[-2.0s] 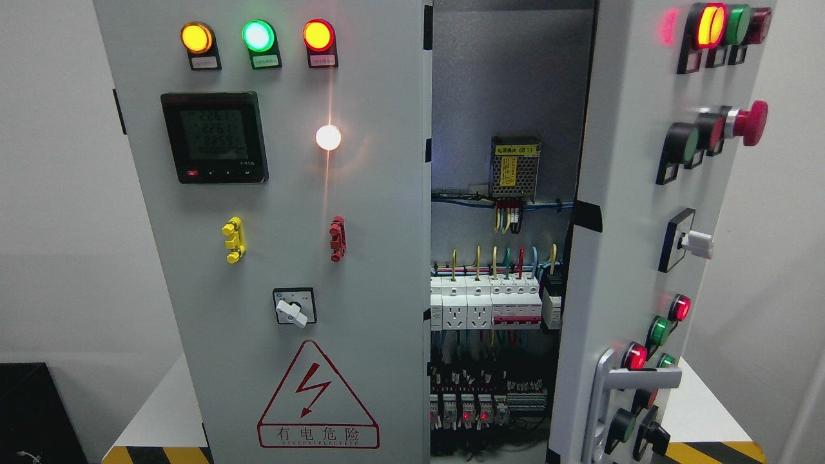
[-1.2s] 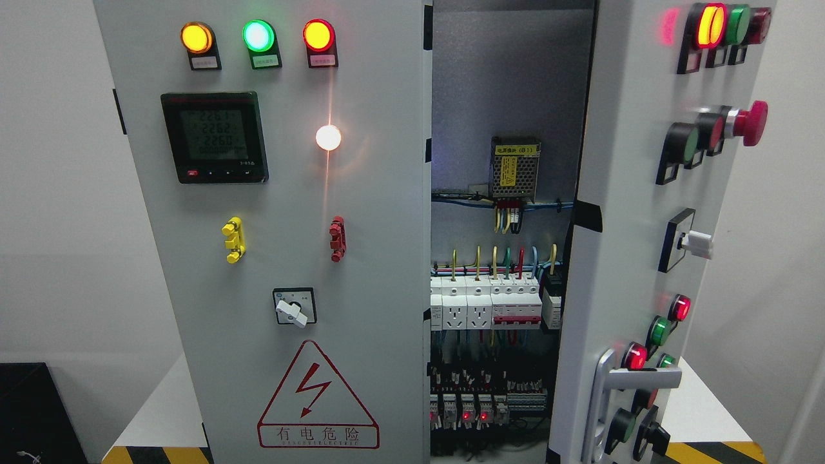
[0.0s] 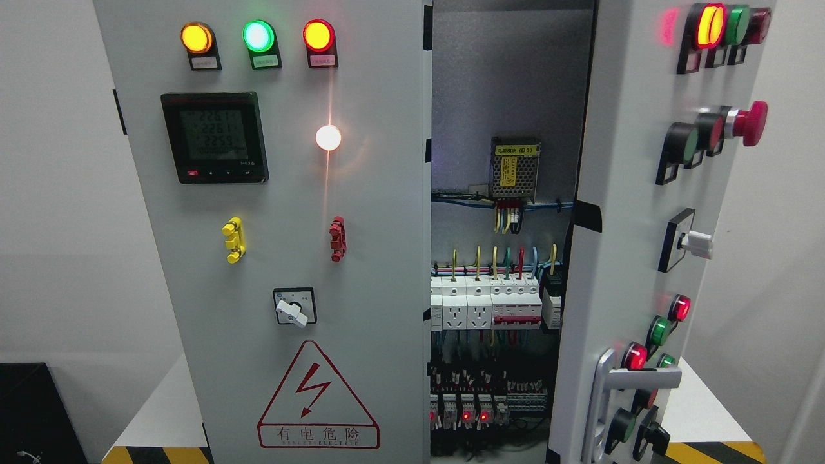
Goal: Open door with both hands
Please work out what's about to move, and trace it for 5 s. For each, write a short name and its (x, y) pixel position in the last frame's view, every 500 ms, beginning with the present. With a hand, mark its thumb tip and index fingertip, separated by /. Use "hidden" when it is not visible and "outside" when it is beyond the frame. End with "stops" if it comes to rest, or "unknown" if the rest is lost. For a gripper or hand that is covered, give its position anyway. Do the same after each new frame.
left robot hand: outside outside outside outside outside outside (284, 385)/(376, 348) (289, 285)/(395, 265) (276, 149)/(421, 151) (315, 67)/(463, 97) (391, 30)/(533, 74)

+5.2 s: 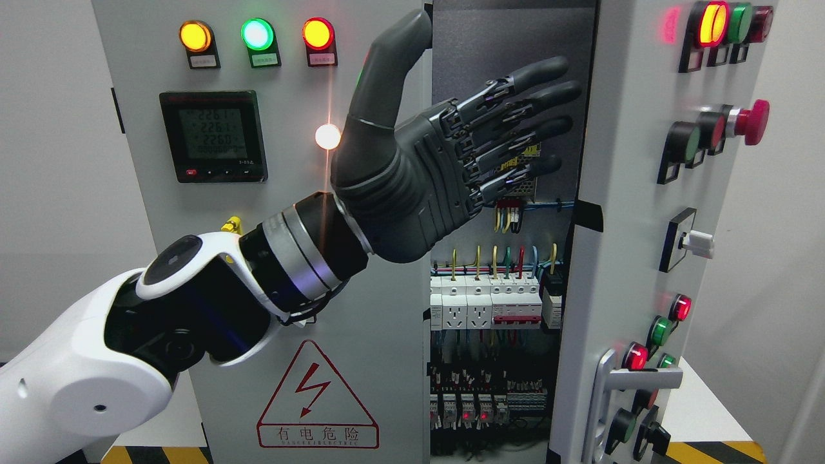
grey cabinet door with buttons and handle: (651, 226) (651, 226) (651, 226) (656, 226) (673, 226) (692, 227) (719, 231) (743, 237) stops
left robot hand: (423, 14)/(562, 64) (469, 30)/(589, 82) (506, 50)/(611, 105) (528, 72)/(620, 128) (553, 99)/(645, 155) (580, 127)/(676, 182) (616, 145)/(718, 202) (659, 160)/(767, 219) (721, 174)/(824, 236) (782, 185)/(824, 253) (824, 200)/(824, 271)

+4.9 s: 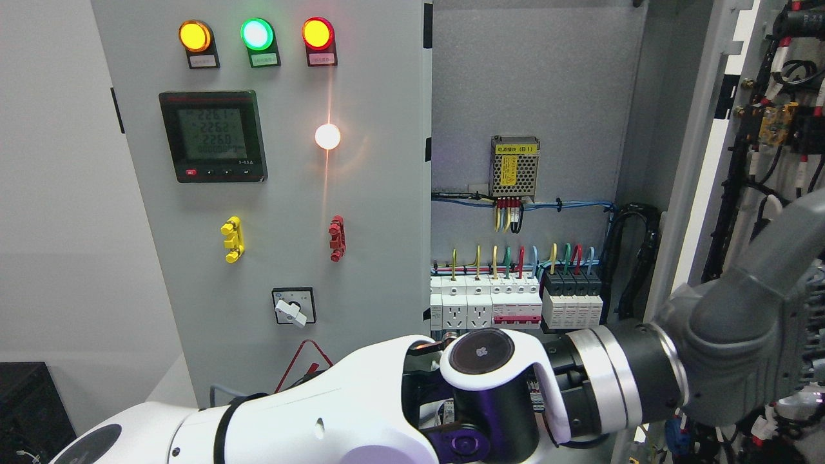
left robot hand: (824, 197)/(824, 268) (824, 214)/(824, 285) (824, 223)/(824, 295) (824, 230)/(824, 304) (824, 232)/(824, 305) (824, 230)/(824, 299) (824, 229)/(824, 294) (674, 287)/(725, 334) (550, 334)/(643, 367) outside outside

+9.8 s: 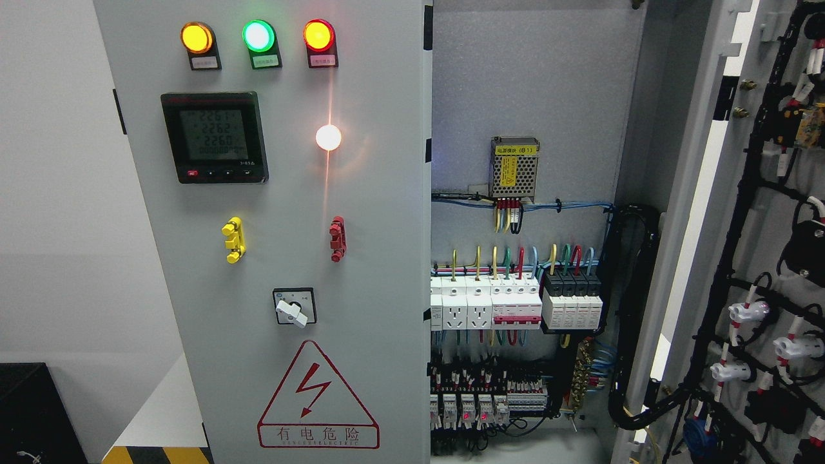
right robot hand: outside outside outside outside outside outside (510, 461)/(473, 413) (501, 438)/(466, 368) (496, 387)/(464, 333) (491, 336)/(462, 298) (491, 314)/(462, 283)

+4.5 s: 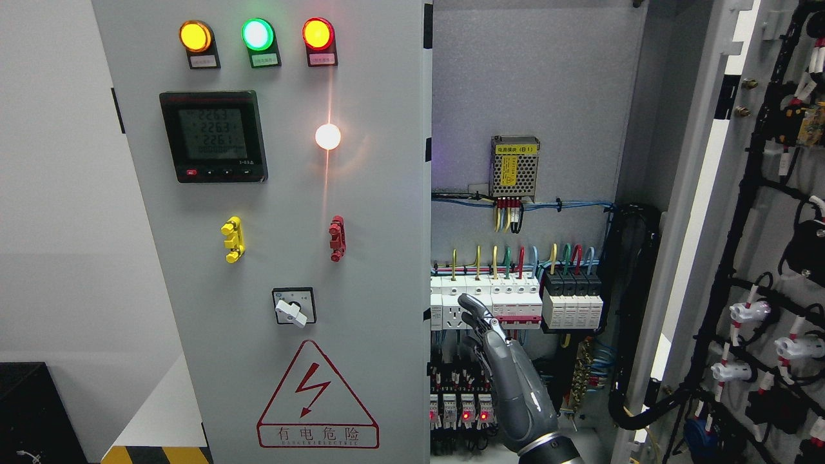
right robot hand: (491, 335)/(462, 298) (491, 314)/(462, 283) (490, 293)/(462, 268) (491, 280)/(462, 258) (493, 272)/(463, 253) (494, 264)/(463, 247) (488, 262)/(454, 248) (485, 260)/(449, 248) stops

